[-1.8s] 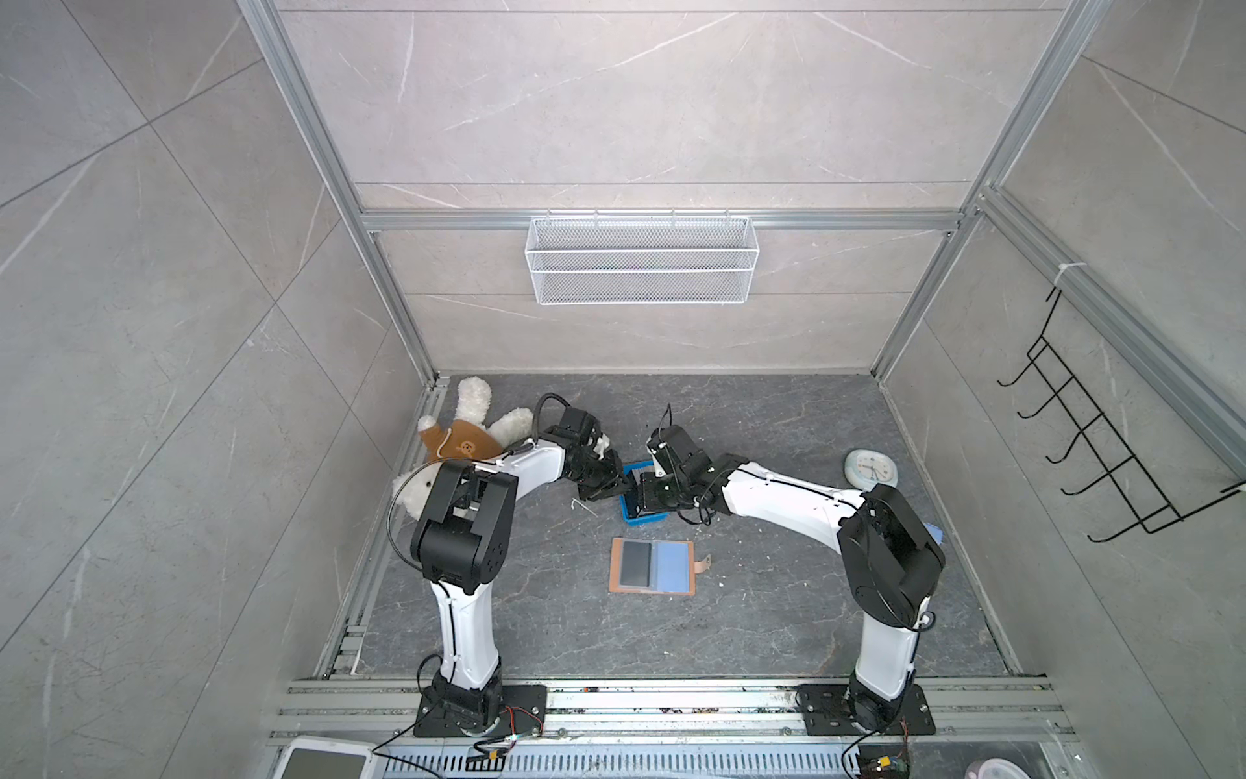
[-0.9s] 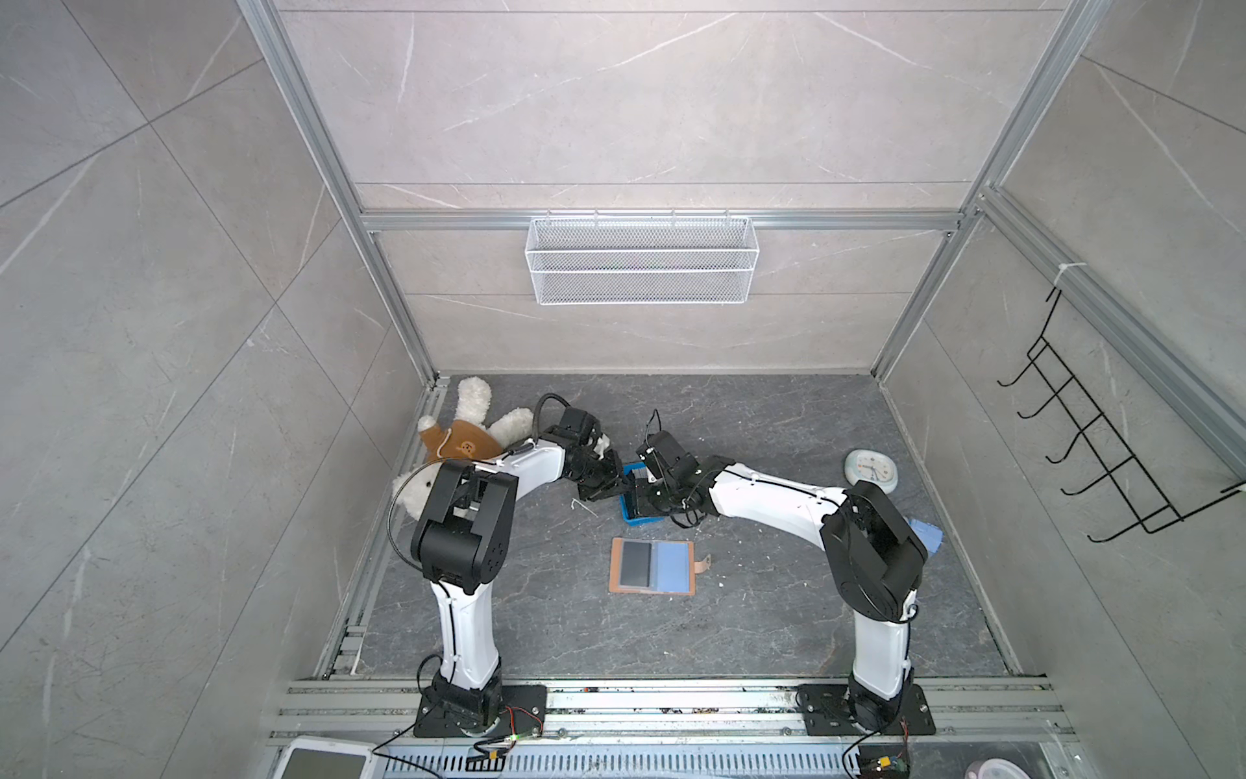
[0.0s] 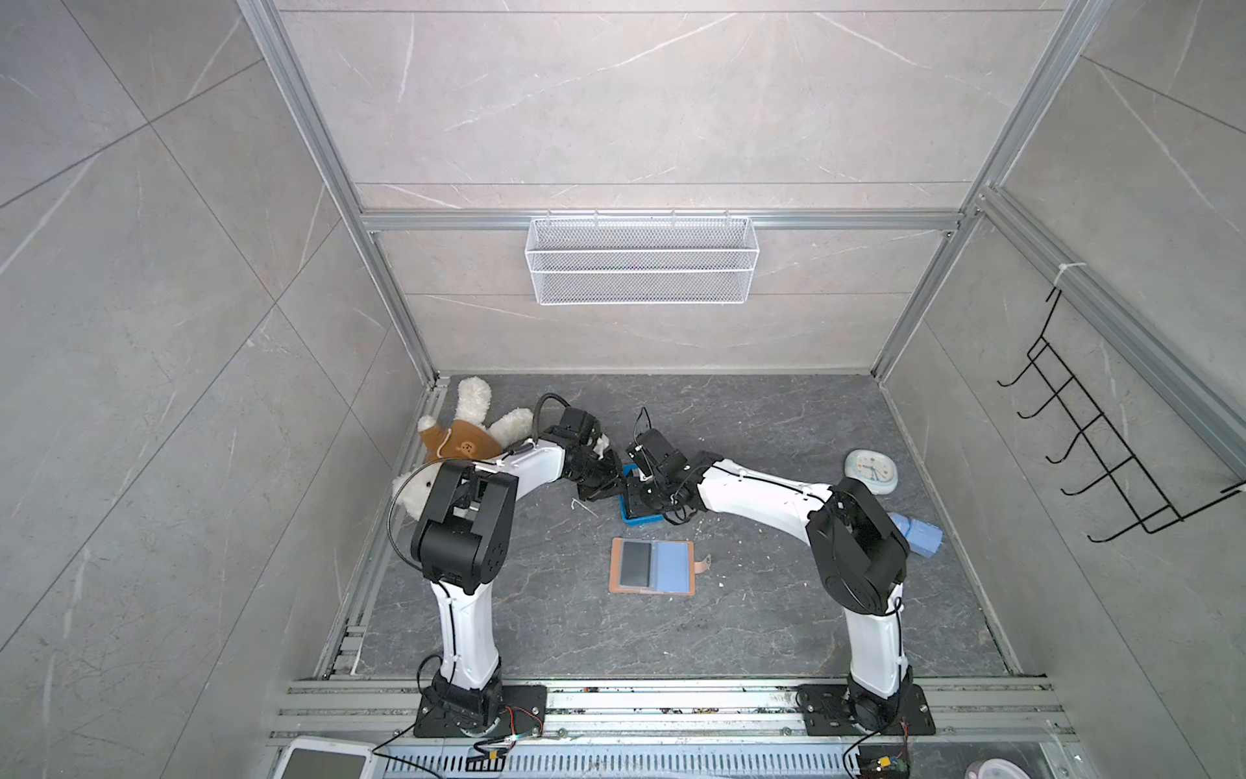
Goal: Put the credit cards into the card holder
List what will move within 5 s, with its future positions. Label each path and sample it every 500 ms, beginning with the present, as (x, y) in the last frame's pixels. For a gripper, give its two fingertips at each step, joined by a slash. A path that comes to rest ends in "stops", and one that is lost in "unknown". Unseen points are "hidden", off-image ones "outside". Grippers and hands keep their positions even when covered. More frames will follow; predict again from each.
black credit card: (637, 495) (636, 495) (635, 495) (635, 495) (636, 495) (638, 494) (651, 491) (679, 516) (692, 534) stops
left gripper: (621, 489)/(625, 481) (619, 489)/(623, 481) (618, 488)/(622, 481) (614, 490)/(618, 482) (608, 504)/(612, 498) (605, 517)/(609, 511) (615, 523)/(618, 517) (637, 541)/(639, 532) (655, 549)/(657, 539) (663, 551)/(665, 538) (666, 549)/(668, 533)
right gripper: (633, 501)/(631, 489) (630, 500)/(629, 489) (629, 499)/(629, 491) (629, 499)/(629, 491) (632, 499)/(632, 492) (638, 499)/(638, 493) (656, 503)/(656, 497) (687, 531)/(687, 525) (701, 549)/(701, 543) stops

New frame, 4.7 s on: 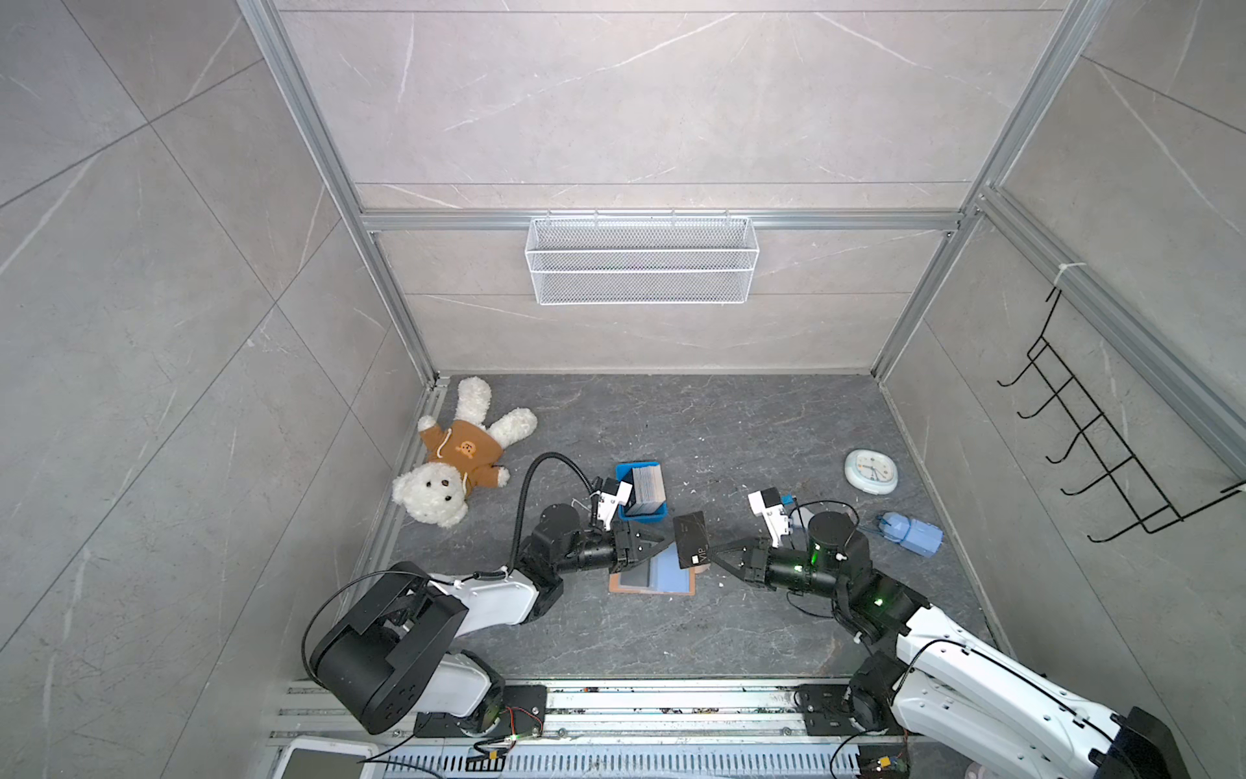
black credit card: (691, 539) (687, 536) (682, 534) (683, 534) (674, 536) (655, 543) (644, 556) (641, 562) stops
left gripper: (664, 551)/(666, 536) (668, 547)/(670, 532) (674, 547)/(675, 535) (676, 546)/(676, 539) (664, 546)/(664, 540) (646, 553)/(646, 547) (634, 568)/(634, 562) (631, 574)/(631, 568) stops
right gripper: (701, 555)/(701, 549) (699, 551)/(699, 545) (692, 550)/(692, 544) (694, 552)/(696, 542) (698, 560)/(700, 548) (697, 586)/(698, 576) (703, 598)/(703, 588) (701, 577)/(701, 567) (700, 574)/(700, 567) (699, 570)/(699, 564) (699, 557)/(699, 551)

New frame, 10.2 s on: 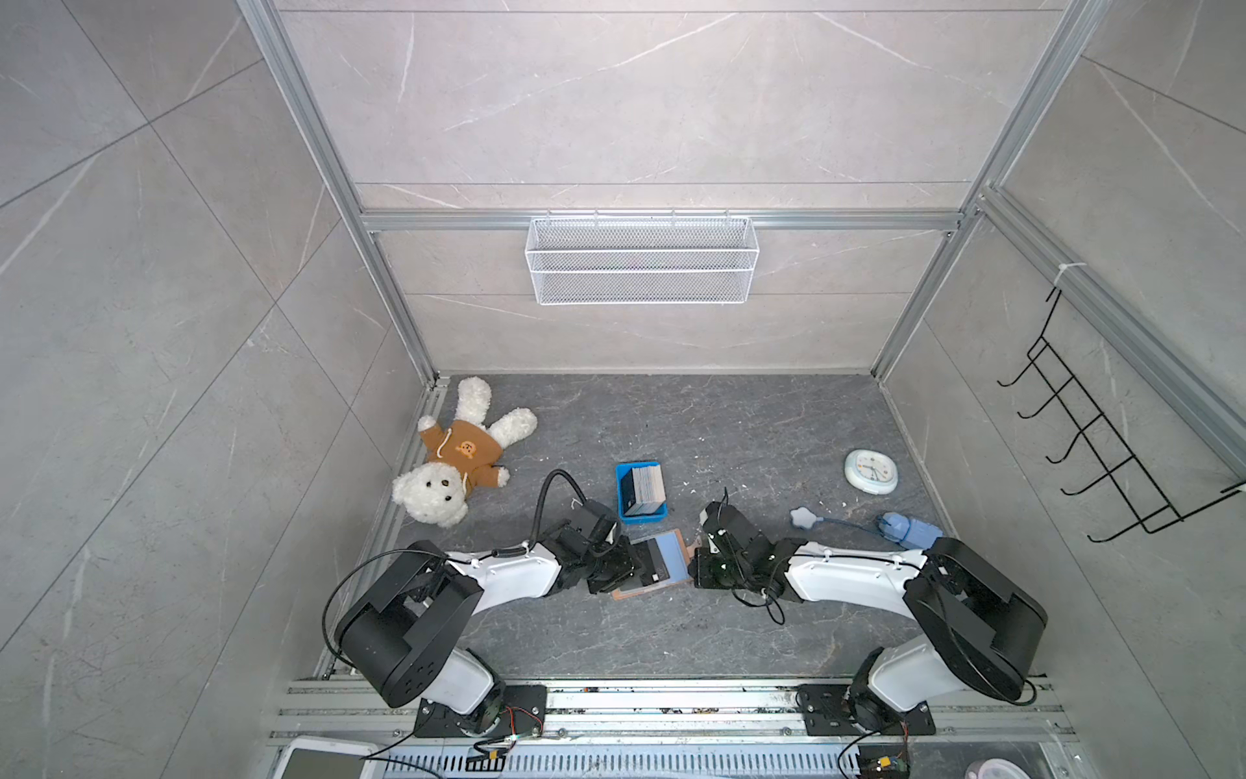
left gripper: (646, 571)/(646, 565) (644, 569)/(644, 563) (647, 567)/(647, 560) (648, 567)/(648, 559) (648, 567)/(648, 559) (646, 568)/(646, 558) (640, 569)/(640, 557) (632, 569)/(632, 557) (623, 569)/(624, 558) (609, 564)/(611, 555) (605, 509)/(608, 500)
right gripper: (689, 569)/(689, 563) (687, 569)/(687, 563) (689, 569)/(689, 563) (683, 565)/(683, 559) (676, 565)/(676, 559) (667, 565)/(667, 559) (655, 564)/(655, 558) (641, 566)/(641, 560) (645, 563)/(645, 558) (664, 553)/(664, 547) (654, 502)/(654, 492)

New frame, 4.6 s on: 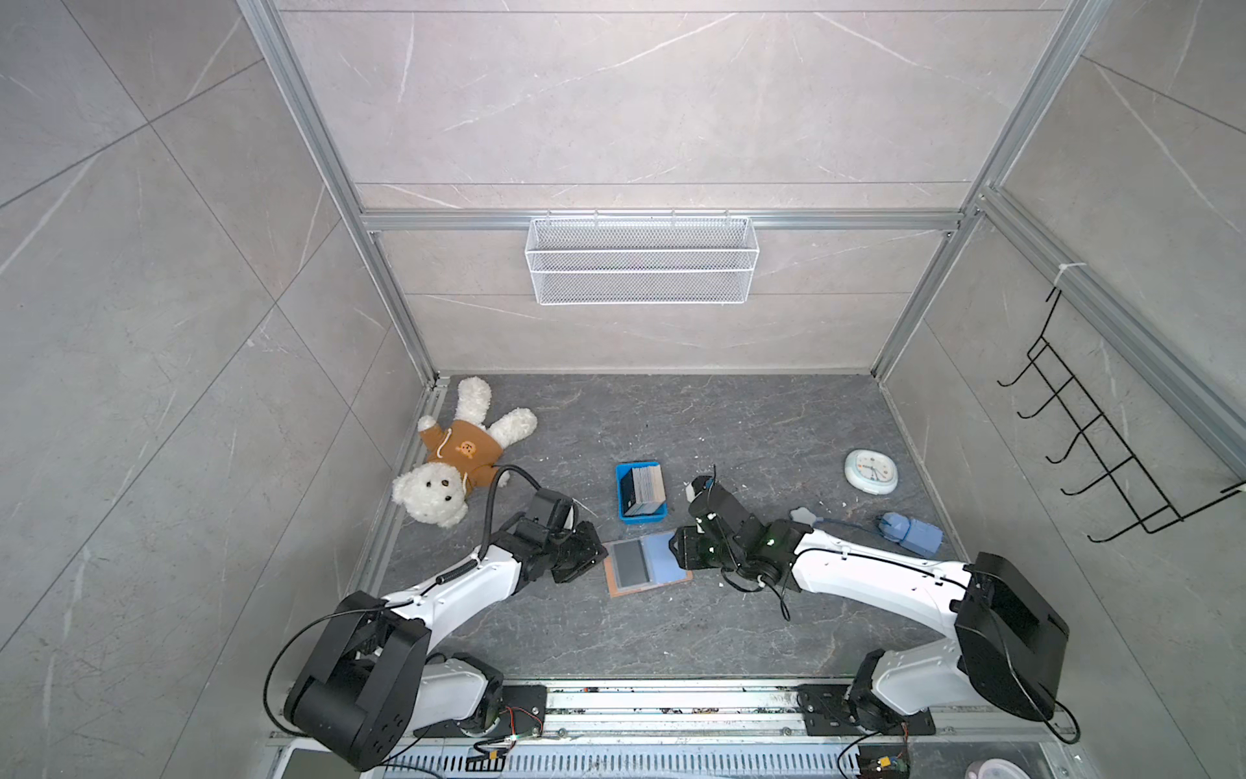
left gripper: (604, 559)/(605, 551) (605, 497)/(609, 487) (607, 481)/(611, 473) (615, 484)/(621, 477) stops
right gripper: (670, 547)/(670, 541) (650, 491)/(650, 479) (636, 482)/(636, 468) (635, 490)/(634, 475) (633, 496)/(631, 481) (630, 499)/(628, 486) (630, 500)/(628, 487) (635, 499)/(633, 485) stops

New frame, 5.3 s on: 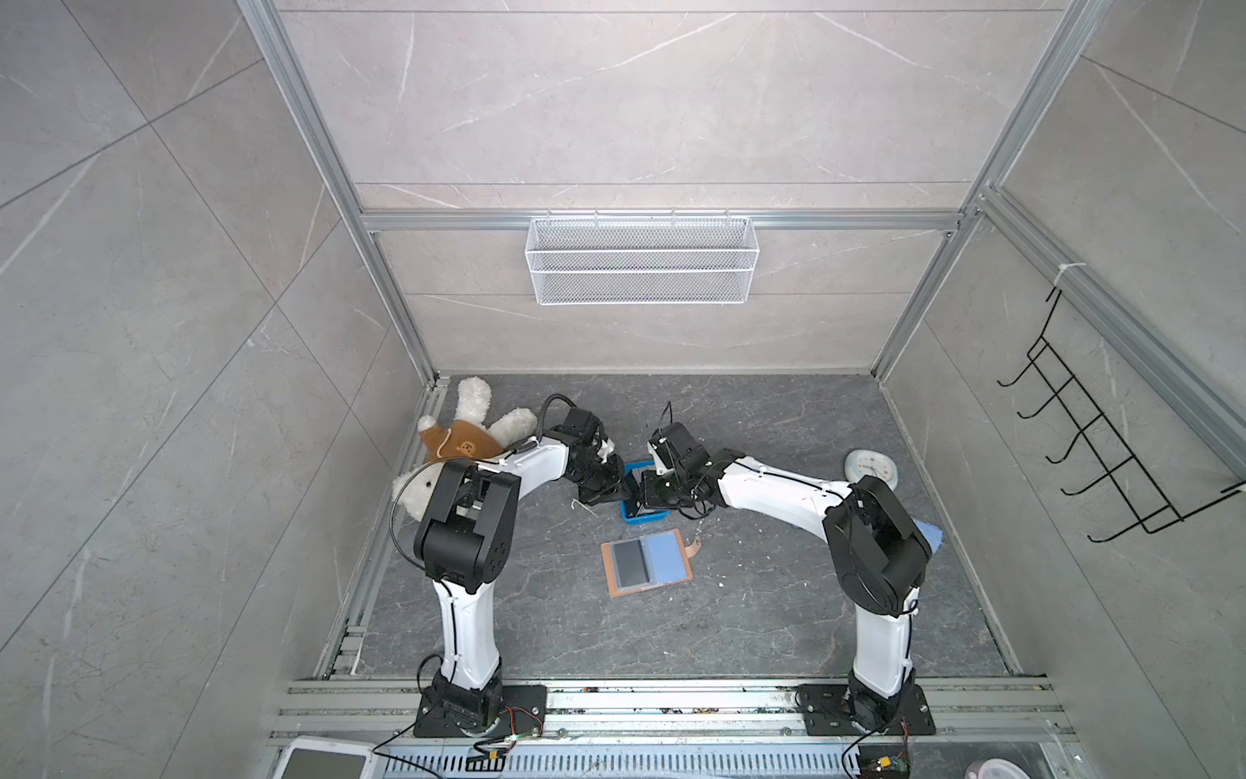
black credit card: (635, 493) (637, 493) (647, 495) (665, 508) (683, 530) (685, 532) (681, 527) (678, 525) (676, 532) (664, 547) (647, 559)
left gripper: (623, 491)/(627, 483) (622, 489)/(627, 481) (619, 488)/(625, 479) (623, 510)/(628, 501) (637, 553)/(641, 543) (658, 549)/(662, 537) (665, 544)/(666, 529) (671, 539)/(670, 528) (667, 544)/(667, 538) (654, 558)/(654, 552) (639, 569)/(639, 563)
right gripper: (637, 501)/(635, 489) (640, 499)/(639, 494) (654, 504)/(654, 498) (674, 519)/(674, 514) (695, 542)/(695, 536) (697, 544)/(697, 538) (693, 540)/(693, 534) (690, 539)/(691, 533) (693, 543)/(694, 533) (698, 551)/(699, 541) (706, 560)/(707, 552)

